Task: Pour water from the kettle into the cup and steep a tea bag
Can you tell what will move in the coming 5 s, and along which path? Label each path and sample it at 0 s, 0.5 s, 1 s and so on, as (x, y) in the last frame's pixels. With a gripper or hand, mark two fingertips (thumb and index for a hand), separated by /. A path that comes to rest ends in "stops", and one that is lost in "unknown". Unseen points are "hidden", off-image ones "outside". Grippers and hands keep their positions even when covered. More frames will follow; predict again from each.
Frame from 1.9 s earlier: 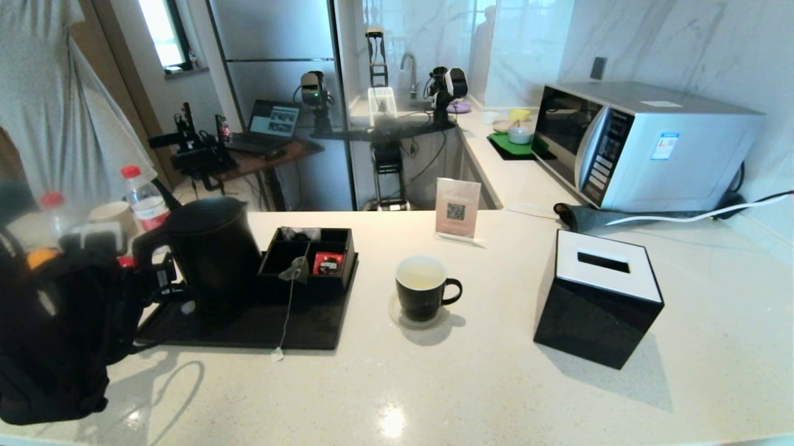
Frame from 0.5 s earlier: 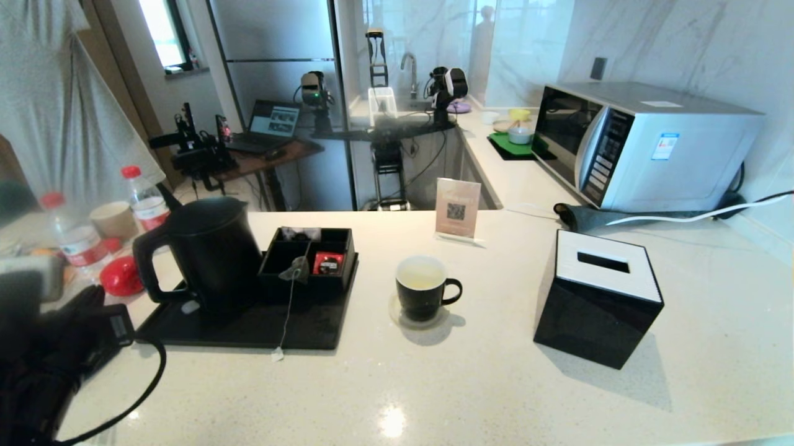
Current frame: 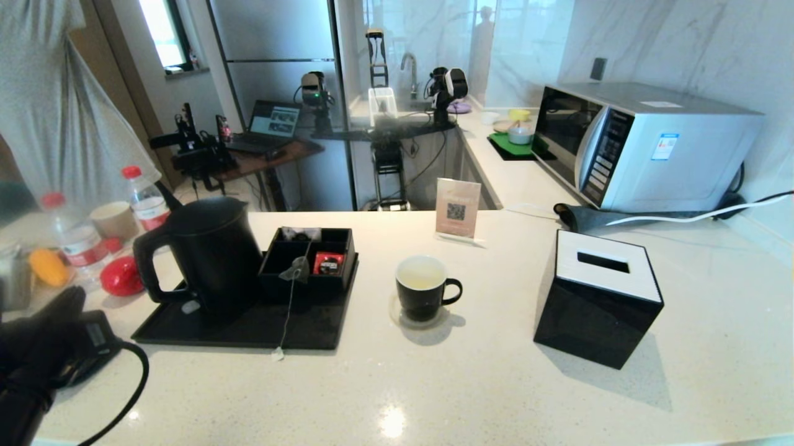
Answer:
robot's left gripper: (77, 285)/(80, 284) (140, 221)/(142, 221) (178, 246)/(180, 247) (226, 260)/(238, 264) (254, 248)/(293, 260) (280, 246)/(326, 255) (274, 247)/(322, 254) (274, 249)/(323, 255) (276, 248)/(325, 254) stops

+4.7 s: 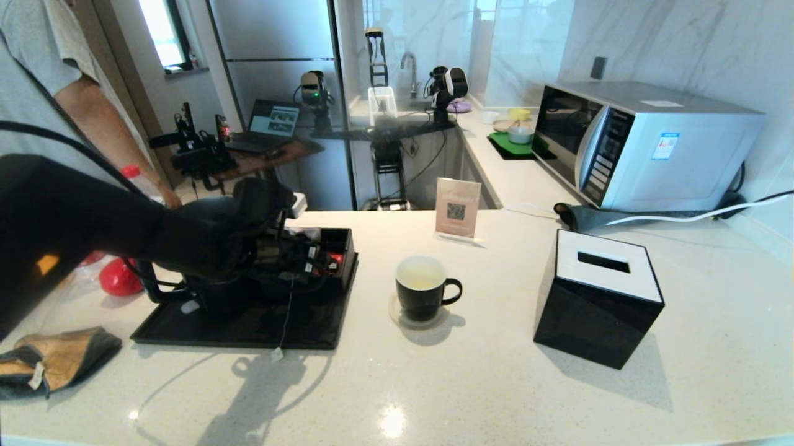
tea bag: (295, 270) (295, 270) (295, 270) (295, 269) (292, 267) (288, 267) (290, 269) (292, 270) (292, 270) (290, 288) (289, 308)
person's right hand: (169, 206)/(177, 213) (178, 203)/(186, 209) (187, 199)/(195, 205) (205, 199)/(212, 205) (224, 198)/(232, 204) (236, 194)/(244, 199) (233, 196)/(243, 200) (222, 199)/(233, 202) (210, 200)/(221, 203) (199, 192)/(209, 198) (176, 176)/(192, 185)
robot's left gripper: (280, 248)/(327, 254) (281, 252)/(328, 258) (294, 251)/(319, 255) (306, 253)/(307, 253) (302, 243)/(304, 243) (297, 249)/(299, 249) (302, 247)/(303, 247) (303, 254)/(304, 254) (303, 257)/(304, 257) (304, 258)/(305, 258) (291, 257)/(318, 261)

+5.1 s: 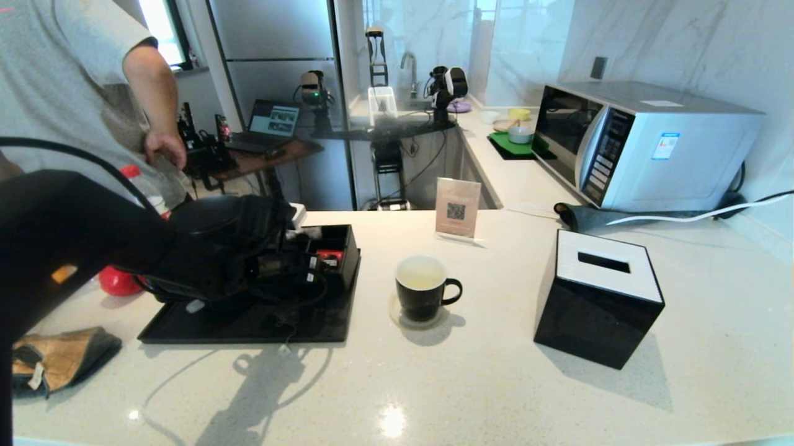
tea bag: (288, 312) (282, 320) (282, 320) (282, 320) (282, 320) (282, 320) (282, 320) (282, 319) (282, 319) (279, 312) (267, 280)
person's right hand: (151, 160)/(179, 170) (124, 152)/(171, 171) (124, 152)/(174, 172) (217, 152)/(243, 156) (273, 153)/(286, 148) stops
robot's left gripper: (289, 257)/(321, 260) (283, 248)/(325, 253) (275, 233)/(323, 238) (251, 254)/(307, 263) (224, 308)/(286, 317) (233, 321)/(291, 328) (250, 306)/(304, 311) (257, 307)/(308, 312) (274, 312)/(294, 314) (280, 303)/(282, 303) (269, 280)/(271, 280)

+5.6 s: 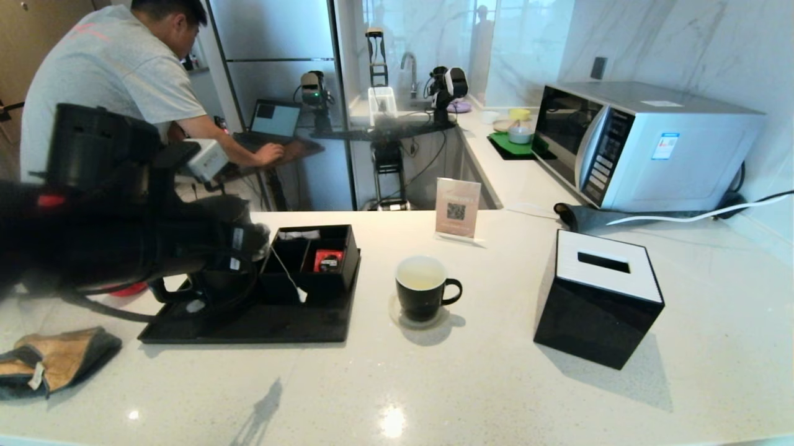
tea bag: (253, 242) (244, 208) (248, 198) (253, 196) (257, 196) (264, 196) (290, 192) (304, 163) (317, 165) (323, 159) (323, 159)
person's right hand: (270, 155)/(284, 149) (270, 155)/(284, 149) (267, 147)/(281, 141) (266, 150)/(280, 145) (267, 150)/(280, 146) (266, 148)/(280, 144) (267, 146)/(282, 144) (267, 139)/(280, 136) (271, 141)/(285, 138) (269, 142)/(284, 140) outside
robot's left gripper: (257, 234)/(259, 234) (243, 192)/(246, 192) (253, 188)/(255, 188) (258, 185)/(261, 185) (262, 184)/(265, 184) (268, 185)/(270, 186) (295, 181)/(298, 182) (312, 150)/(315, 150) (325, 155)/(328, 156) (331, 146)/(334, 146) (330, 145)/(333, 146)
robot's right gripper: outside outside outside outside outside (724, 256)/(725, 255) (496, 198)/(497, 197) (391, 243)/(406, 221) (362, 266)/(396, 218) (324, 289)/(365, 229) (298, 318)/(342, 249)

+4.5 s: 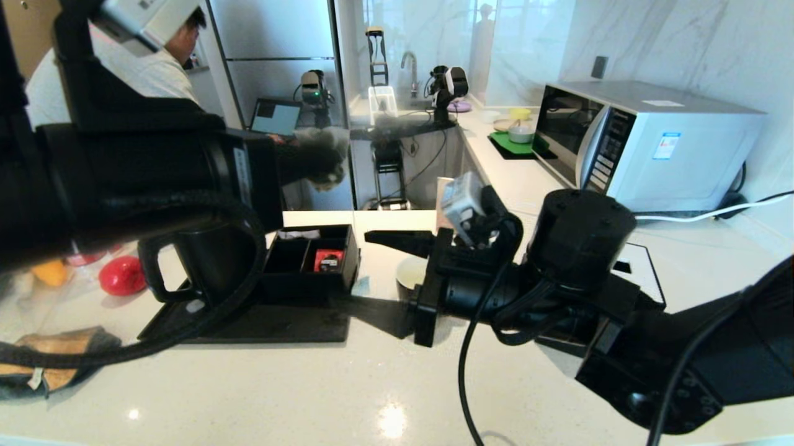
tea bag: (323, 159) (323, 159) (323, 160) (322, 161) (319, 167) (316, 224) (308, 260) (317, 257) (332, 251) (356, 269) (393, 344)
person's right hand: (269, 142)/(284, 140) outside (267, 133)/(278, 128) (261, 126)/(273, 120) (177, 30)/(172, 11) (175, 21)/(179, 6) (189, 39)/(194, 24) (255, 155)/(268, 152) (252, 162)/(264, 157) (252, 164)/(265, 160) (259, 160)/(272, 155)
robot's left gripper: (331, 146)/(334, 146) (330, 145)/(333, 145) (330, 147)/(333, 148) (331, 148)/(334, 149) (328, 156)/(331, 157) (323, 213)/(326, 214) (313, 253)/(316, 254) (326, 245)/(329, 246) (341, 240)/(343, 241) (341, 234)/(360, 243) (320, 230)/(374, 251)
robot's right gripper: (327, 286)/(368, 226) (298, 318)/(343, 249) (300, 309)/(338, 251) (321, 276)/(322, 275) (322, 272)/(323, 271) (344, 235)/(345, 234) (361, 206)/(362, 204) (368, 186)/(369, 184) stops

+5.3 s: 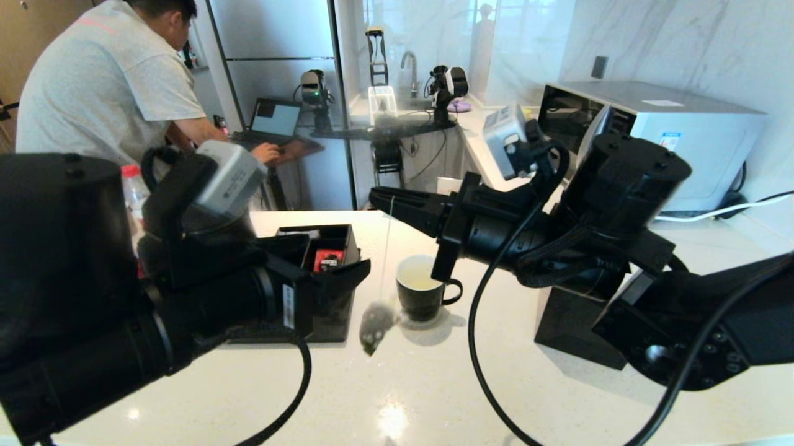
tea bag: (377, 326) (405, 310) (433, 295) (447, 316) (451, 304) (454, 263) (461, 254) (497, 298) (488, 294) (479, 289) (474, 286)
person's right hand: (267, 154)/(280, 149) (268, 155)/(281, 149) (269, 156)/(282, 150) (269, 155)/(284, 149) (257, 159)/(271, 154) (246, 164)/(260, 160) stops
robot's left gripper: (305, 233)/(370, 256) (284, 255)/(354, 273) (279, 268)/(296, 271) (199, 252)/(201, 252) (102, 319)/(105, 318) (85, 391)/(87, 391) outside outside outside stops
robot's right gripper: (373, 183)/(374, 182) (379, 196)/(380, 195) (402, 192)/(403, 191) (424, 182)/(424, 181) (448, 175)/(449, 174) (475, 159)/(476, 158) (481, 156)/(482, 155) (478, 169)/(479, 169) (473, 172)/(474, 172) (473, 169)/(474, 168) (456, 154)/(457, 154)

